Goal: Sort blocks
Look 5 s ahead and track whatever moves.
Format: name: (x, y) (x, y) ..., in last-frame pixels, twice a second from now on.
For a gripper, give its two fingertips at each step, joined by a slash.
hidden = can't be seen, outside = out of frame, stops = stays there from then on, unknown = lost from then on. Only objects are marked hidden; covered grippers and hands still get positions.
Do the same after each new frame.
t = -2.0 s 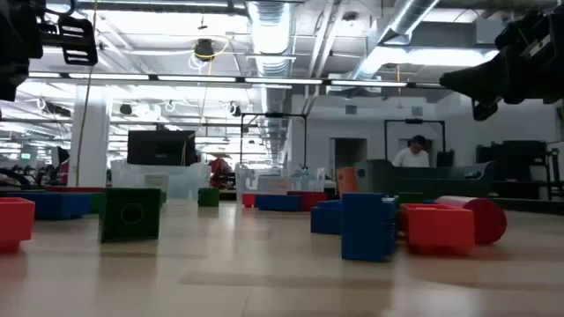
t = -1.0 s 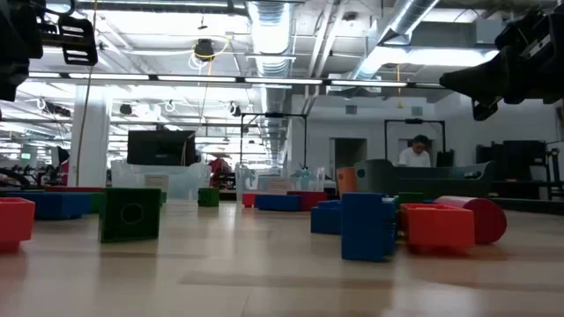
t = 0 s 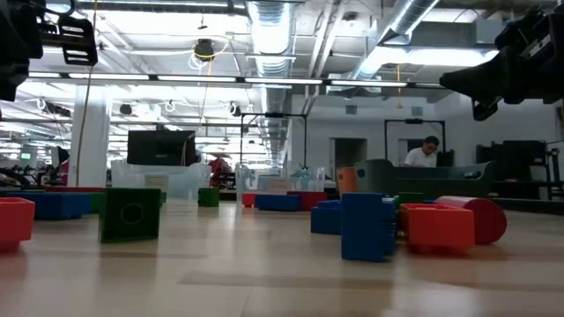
robot's left gripper: outside outside outside outside outside outside outside (142, 19)/(142, 19) (162, 46)/(162, 46) (175, 70)/(175, 69) (162, 95)/(159, 90)

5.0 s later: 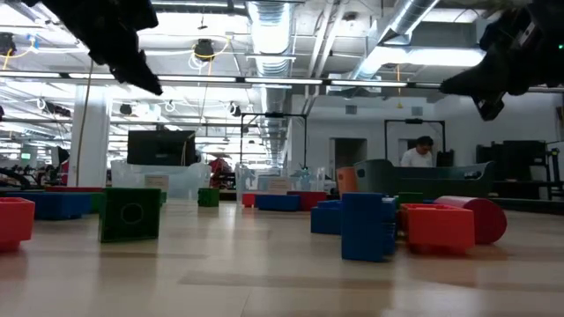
small green block: (155, 197) (155, 197) (155, 197) (155, 197) (155, 197) (155, 197) (155, 197) (155, 197) (153, 197) (165, 163) (167, 151)
robot's left gripper: (162, 95)/(159, 90) (161, 115)/(160, 112) (118, 130)/(116, 128) (86, 148)/(89, 147) (154, 163)/(152, 167) (166, 173)/(161, 176) (166, 184)/(154, 190) (159, 194)/(147, 202) (152, 203)/(145, 207) (179, 144)/(177, 148) (157, 168)/(159, 171)
robot's right gripper: (440, 91)/(440, 92) (423, 96)/(423, 97) (417, 94)/(417, 98) (413, 105)/(415, 112) (404, 105)/(405, 110) (399, 106)/(399, 111) (394, 108)/(394, 113) stops

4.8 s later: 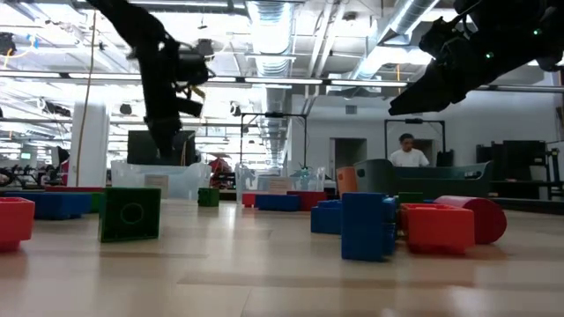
green studded brick: (208, 197) (208, 197) (208, 197) (208, 197) (206, 197) (204, 163) (169, 156) hidden hidden hidden hidden
robot's left gripper: (166, 155)/(167, 158) (147, 186)/(150, 191) (186, 142)/(183, 145) (223, 159)/(210, 164) (214, 202)/(197, 209) (208, 181)/(203, 183) (164, 157)/(164, 159) (145, 176)/(144, 181) (171, 143)/(169, 148) (212, 131)/(205, 137) (266, 164)/(258, 170)

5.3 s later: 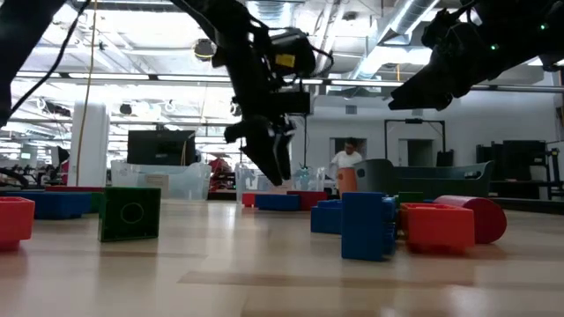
long blue brick: (278, 203) (278, 203) (277, 167) (278, 163) hidden hidden hidden hidden hidden hidden hidden
dark red block: (307, 201) (307, 201) (307, 201) (307, 201) (307, 201) (307, 201) (307, 201) (306, 197) (316, 176) (344, 139) (365, 114)
robot's left gripper: (287, 180)/(278, 186) (277, 207)/(268, 212) (282, 149)/(280, 151) (279, 159)/(279, 161) (270, 184)/(271, 188) (298, 148)/(291, 151) (313, 183)/(301, 188) (301, 207)/(292, 211) (308, 166)/(304, 168) (339, 136)/(336, 139) (359, 123)/(358, 125)
robot's right gripper: (392, 97)/(391, 107) (394, 94)/(391, 104) (394, 93)/(391, 103) (392, 88)/(389, 99) (393, 90)/(390, 100) (393, 90)/(389, 100) (398, 91)/(393, 101) (400, 92)/(396, 101) (405, 102)/(401, 109) (381, 109)/(381, 107) (375, 106)/(375, 105)

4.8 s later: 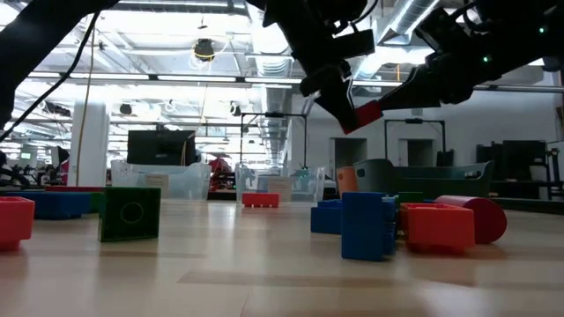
dark red block: (361, 117) (369, 114) (379, 128) (404, 158) (408, 170) (412, 179) stops
long red block: (77, 196) (77, 196) (77, 196) (77, 196) (77, 196) (77, 196) (80, 196) (83, 196) (87, 196) (87, 196) (105, 184)
robot's left gripper: (356, 125)/(355, 127) (365, 120)/(364, 122) (342, 128)/(340, 135) (307, 134)/(303, 139) (237, 125)/(235, 129) (179, 149)/(171, 150) (99, 154)/(99, 157) (77, 184)/(79, 189) (106, 164)/(105, 170) (94, 185)/(98, 190) (102, 196)/(102, 197)
robot's right gripper: (376, 107)/(376, 106) (375, 107)/(375, 107) (380, 116)/(380, 116) (406, 153)/(407, 153) (408, 165)/(408, 165) (398, 140)/(401, 141) (384, 108)/(387, 109) (385, 108)/(387, 109) (381, 105)/(384, 106) (381, 100)/(382, 102) (379, 97)/(380, 99)

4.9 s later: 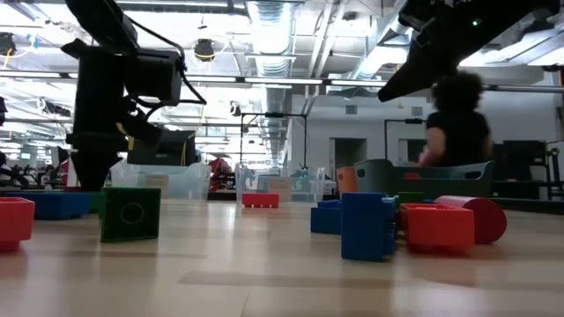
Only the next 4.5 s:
long red block: (87, 196) (178, 134) (270, 71) (330, 91) (381, 133) (398, 154) hidden hidden hidden hidden
robot's left gripper: (92, 200)/(93, 202) (184, 145)/(184, 145) (273, 66)/(273, 64) (340, 74)/(341, 72) (390, 132)/(392, 130) (380, 141)/(391, 126) (335, 75)/(340, 65) (291, 67)/(292, 56) (248, 60)/(249, 50) (243, 68)/(244, 58)
robot's right gripper: (379, 97)/(381, 99) (355, 83)/(357, 82) (338, 62)/(341, 78) (398, 75)/(404, 88) (424, 82)/(431, 92) (428, 73)/(433, 86) (480, 94)/(497, 108) (549, 140)/outside outside outside

